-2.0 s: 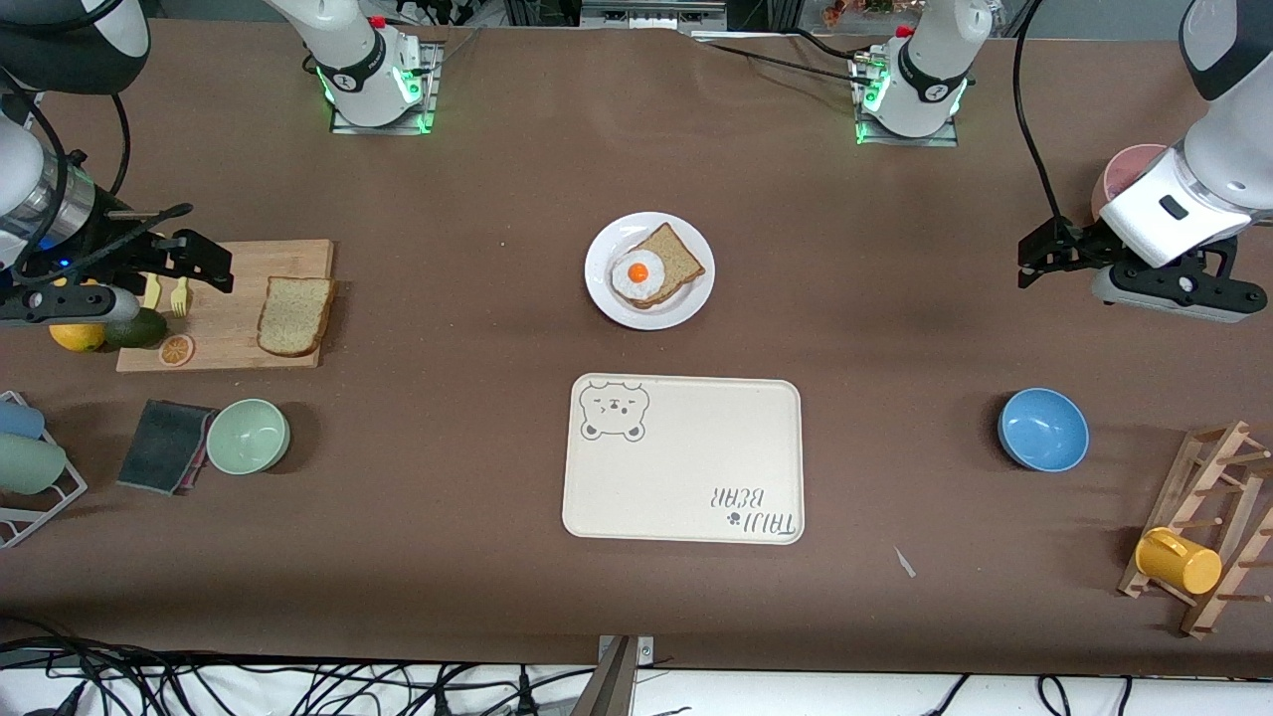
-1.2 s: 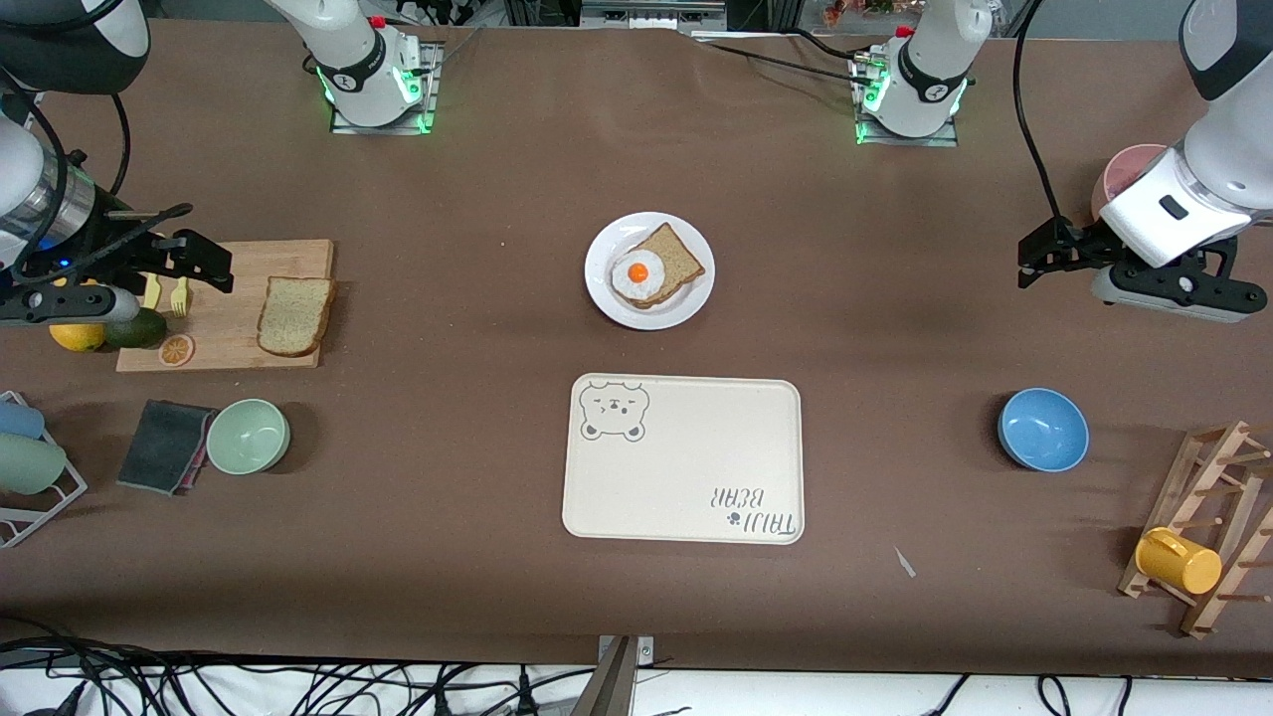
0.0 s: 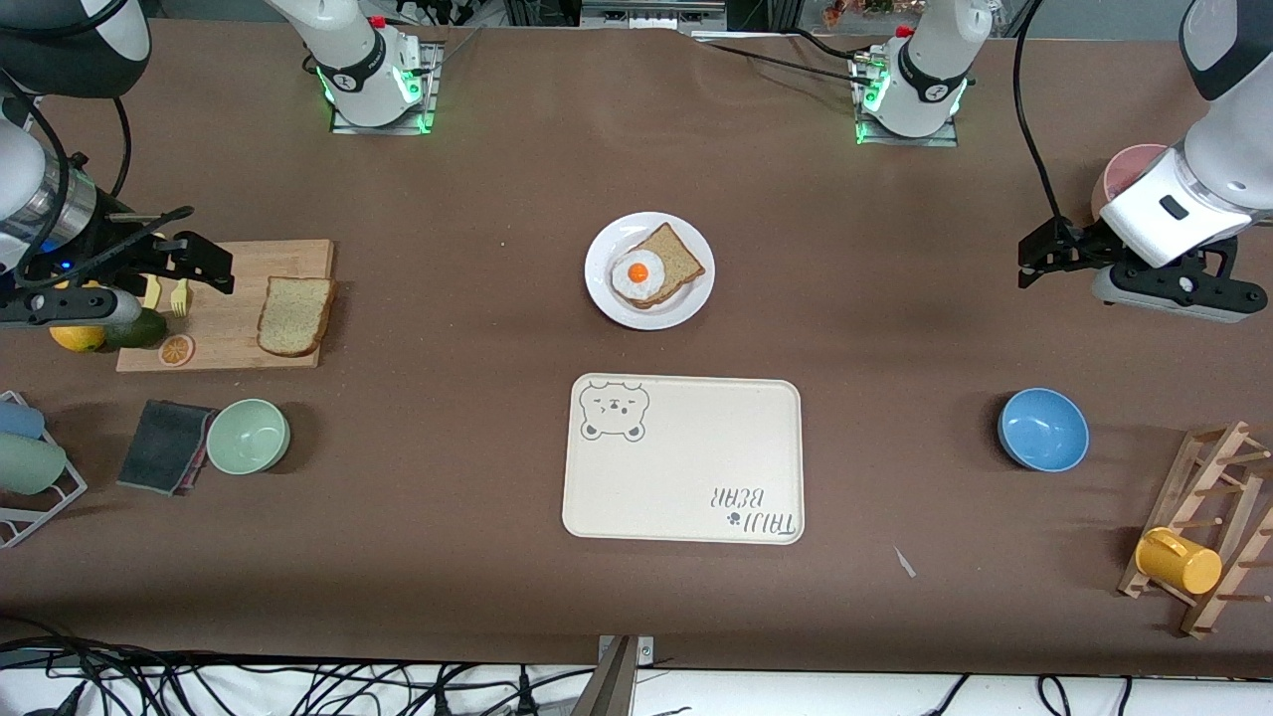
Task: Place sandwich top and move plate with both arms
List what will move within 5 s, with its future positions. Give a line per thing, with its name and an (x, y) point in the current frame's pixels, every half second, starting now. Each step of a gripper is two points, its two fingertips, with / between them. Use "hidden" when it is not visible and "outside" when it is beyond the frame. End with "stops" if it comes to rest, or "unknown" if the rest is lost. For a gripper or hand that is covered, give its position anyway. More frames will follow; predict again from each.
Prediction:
robot's right gripper: (147, 289)/(227, 287) (148, 289)/(227, 286) (149, 288)/(228, 286) (161, 292)/(238, 290) (205, 305)/(275, 305) (256, 312)/(319, 314) (272, 312)/(332, 315) (283, 326)/(340, 328) (286, 326)/(342, 329) (290, 324)/(340, 327) (296, 320)/(335, 323)

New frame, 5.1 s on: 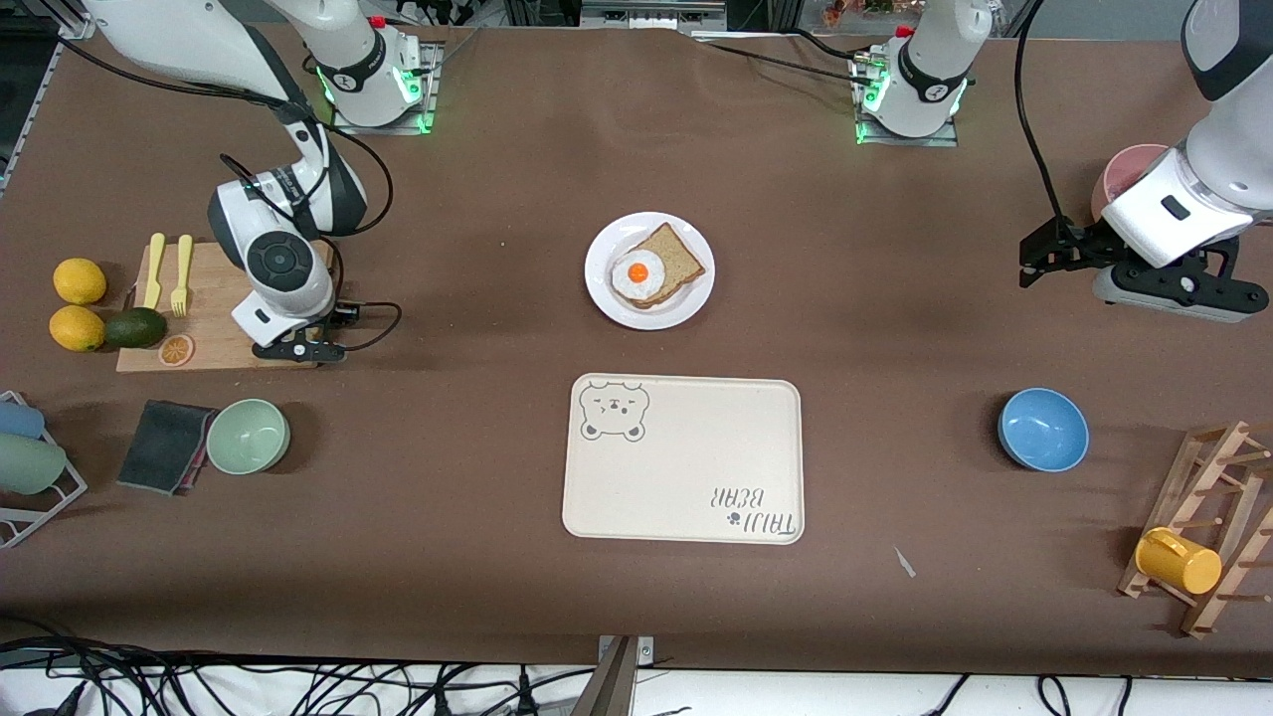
plain bread slice: hidden hidden hidden hidden hidden hidden hidden hidden (516, 307) (581, 299) (618, 281)
robot's right gripper: (297, 320)/(334, 322) (302, 319)/(329, 321) (305, 319)/(322, 321) (311, 319)/(316, 320) (311, 320)/(316, 321) (321, 322)/(327, 323) (357, 318)/(362, 319) (436, 307)/(442, 308) (540, 305)/(545, 306) (600, 300)/(605, 302) (640, 277)/(644, 279)

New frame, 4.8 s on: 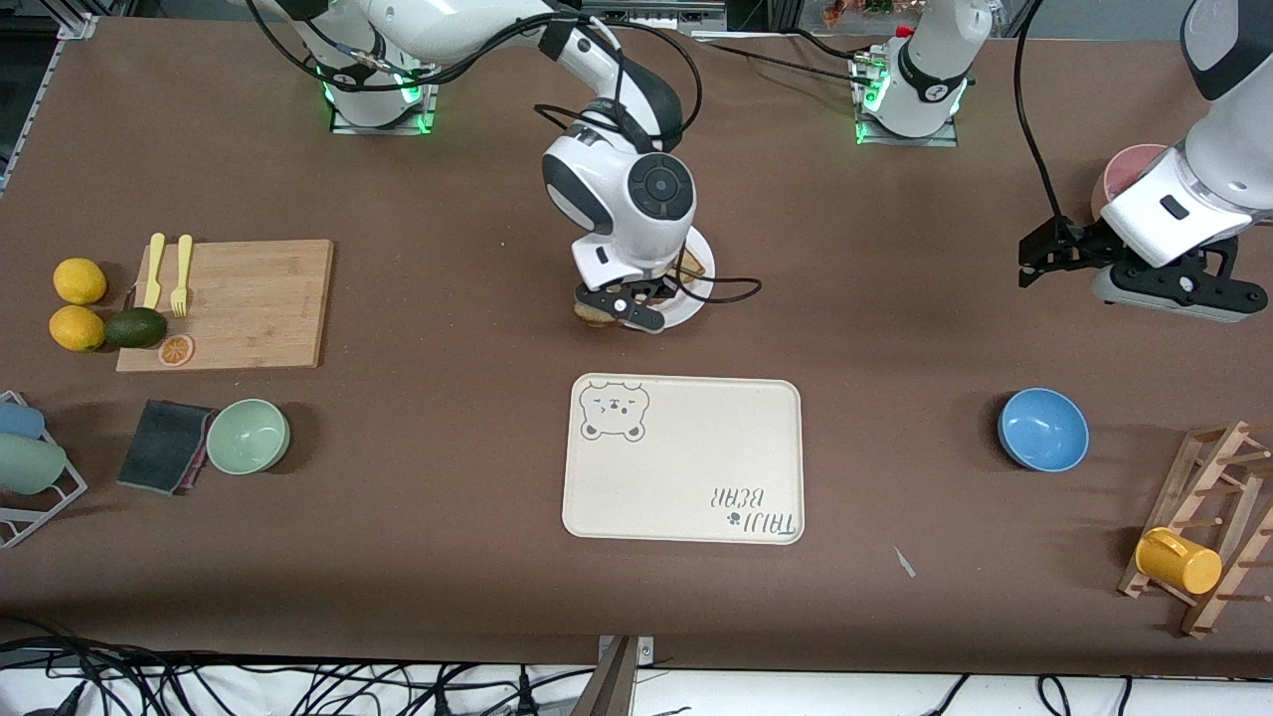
robot's left gripper: (1023, 280)/(1101, 296) (1025, 280)/(1103, 296) (1025, 280)/(1103, 296) (1025, 280)/(1103, 296) (1025, 280)/(1103, 296) (1025, 280)/(1103, 296) (1012, 274)/(1088, 291) (978, 253)/(1044, 271) (892, 248)/(934, 278) (811, 286)/(838, 313) (741, 299)/(765, 322)
robot's right gripper: (627, 291)/(631, 292) (643, 269)/(647, 271) (637, 275)/(641, 277) (633, 280)/(650, 289) (619, 290)/(654, 308) (559, 297)/(615, 320) (430, 303)/(498, 318) (226, 242)/(309, 246) (132, 183)/(217, 182) (131, 201)/(211, 198) (121, 225)/(201, 224)

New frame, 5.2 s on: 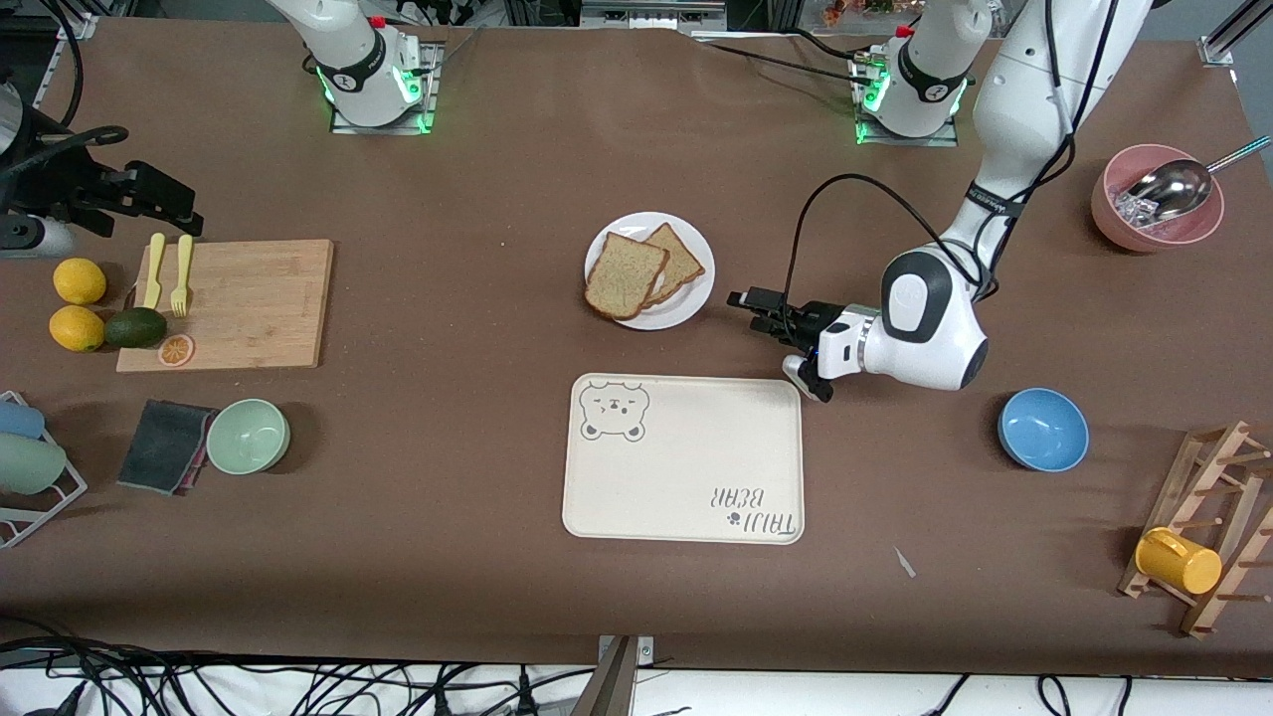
plain bread slice: (625, 276) (625, 276) (623, 276) (622, 276) (621, 276) (630, 283) (640, 315) (652, 373) (664, 430) (668, 462) (659, 472)
white round plate: (648, 271) (648, 271) (647, 271) (646, 271) (644, 271) (654, 276) (664, 305) (674, 358) (684, 411) (688, 442) (681, 449)
sandwich base bread slice: (660, 264) (660, 264) (659, 264) (658, 264) (656, 264) (666, 270) (675, 299) (685, 350) (694, 401) (696, 430) (689, 437)
robot's left gripper: (729, 298)/(750, 321) (704, 289)/(716, 308) (696, 290)/(706, 304) (695, 292)/(701, 300) (685, 294)/(686, 296) (686, 294)/(687, 295) (710, 321)/(711, 322) (714, 366)/(715, 367) (736, 425)/(737, 426) (740, 453)/(741, 454) (731, 459)/(732, 459)
robot's right gripper: (115, 229)/(197, 229) (120, 244)/(201, 244) (127, 246)/(208, 245) (126, 247)/(206, 246) (126, 252)/(206, 251) (143, 269)/(220, 268) (161, 274)/(238, 274) stops

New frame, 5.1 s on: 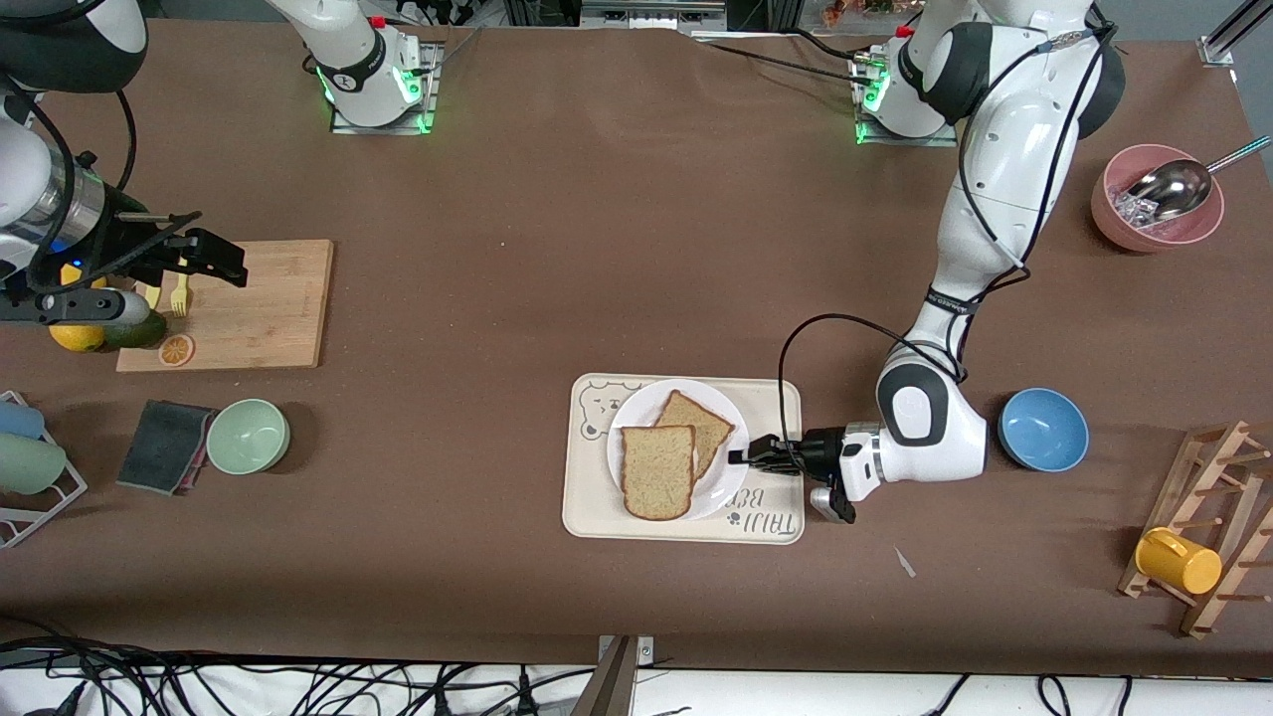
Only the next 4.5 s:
robot's left gripper: (727, 457)/(729, 458) (728, 459)/(746, 471) (750, 454)/(783, 475) (801, 432)/(848, 457) (894, 373)/(960, 396) (987, 298)/(1063, 312) (1019, 269)/(1098, 277) (1014, 252)/(1094, 260) stops
robot's right gripper: (163, 279)/(240, 280) (165, 279)/(241, 280) (184, 277)/(261, 278) (189, 279)/(266, 281) (191, 288)/(267, 290) (188, 284)/(264, 286) (162, 284)/(238, 290) stops

